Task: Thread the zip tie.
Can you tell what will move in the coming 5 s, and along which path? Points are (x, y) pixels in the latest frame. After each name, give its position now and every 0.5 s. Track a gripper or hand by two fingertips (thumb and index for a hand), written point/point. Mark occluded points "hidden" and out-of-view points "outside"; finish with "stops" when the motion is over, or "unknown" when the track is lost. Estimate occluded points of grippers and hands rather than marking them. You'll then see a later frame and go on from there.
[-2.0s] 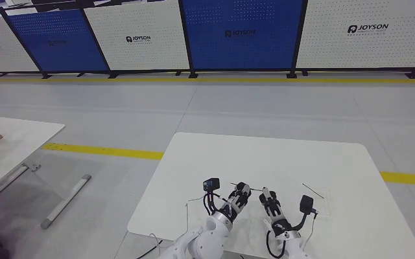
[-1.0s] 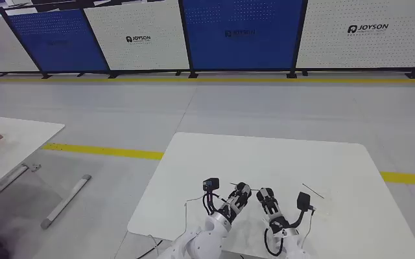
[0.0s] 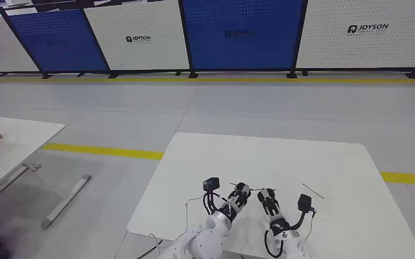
black zip tie: (241, 186) (241, 187) (244, 184) (243, 186) (241, 184) (238, 180) (236, 175) (236, 173) (238, 172) (239, 173) (242, 174)
black zip tie: (261, 190) (259, 190) (263, 190) (263, 190) (260, 187) (258, 181) (256, 174) (256, 171) (258, 169) (259, 169) (262, 172)
robot's left gripper: (249, 184)/(249, 184) (250, 185)/(250, 185) (241, 184)/(251, 180) (247, 182)/(247, 182) (244, 181)/(245, 180) (241, 177)/(241, 177) (239, 171)/(239, 171) (237, 169)/(237, 169) (239, 168)/(239, 168) (240, 169)/(240, 169) (244, 172)/(244, 172)
robot's right gripper: (262, 189)/(262, 189) (260, 189)/(260, 190) (264, 189)/(264, 189) (264, 189)/(264, 189) (259, 186)/(262, 192) (263, 186)/(268, 200) (261, 187)/(279, 196) (262, 185)/(283, 193) (257, 186)/(283, 193) (255, 189)/(285, 190) (249, 192)/(277, 190)

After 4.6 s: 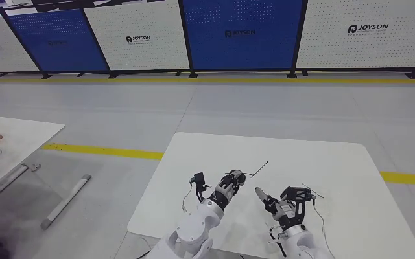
black zip tie: (239, 173) (242, 175) (244, 176) (246, 178) (249, 181) stops
black zip tie: (259, 170) (263, 172) (265, 174) (267, 177) (270, 181) stops
robot's left gripper: (240, 169)/(240, 169) (244, 172)/(244, 172) (244, 171)/(244, 171) (248, 174)/(248, 173) (251, 177)/(251, 176) stops
robot's right gripper: (255, 189)/(285, 190) (249, 192)/(277, 190) (248, 189)/(268, 187) (251, 188)/(262, 185) (253, 186)/(263, 184) (254, 185)/(264, 184) (259, 184)/(259, 184) (258, 185)/(258, 185) (257, 186)/(257, 186) (255, 186)/(263, 184) (258, 184)/(259, 184)

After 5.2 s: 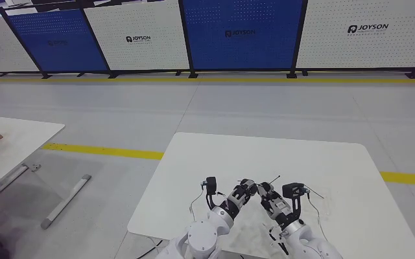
black zip tie: (269, 184) (267, 184) (267, 182) (266, 182) (265, 182) (266, 182) (266, 182) (264, 182) (260, 182) (257, 183) (256, 184)

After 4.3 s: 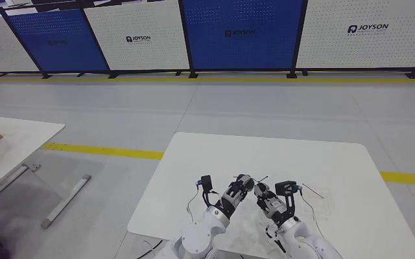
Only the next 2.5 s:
black zip tie: (246, 178) (245, 178) (245, 179) (243, 175) (234, 172) (234, 174)
black zip tie: (258, 183) (257, 184) (255, 185) (261, 181) (244, 182) (241, 184)
robot's left gripper: (249, 174)/(249, 174) (248, 173)/(248, 173) (248, 174)/(248, 173) (244, 172)/(244, 172) (233, 167)/(233, 167) (237, 173)/(237, 173)
robot's right gripper: (255, 186)/(255, 186) (254, 186)/(255, 186) (254, 186)/(254, 186) (253, 184)/(258, 183) (289, 185)/(305, 186) (292, 185)/(307, 186)

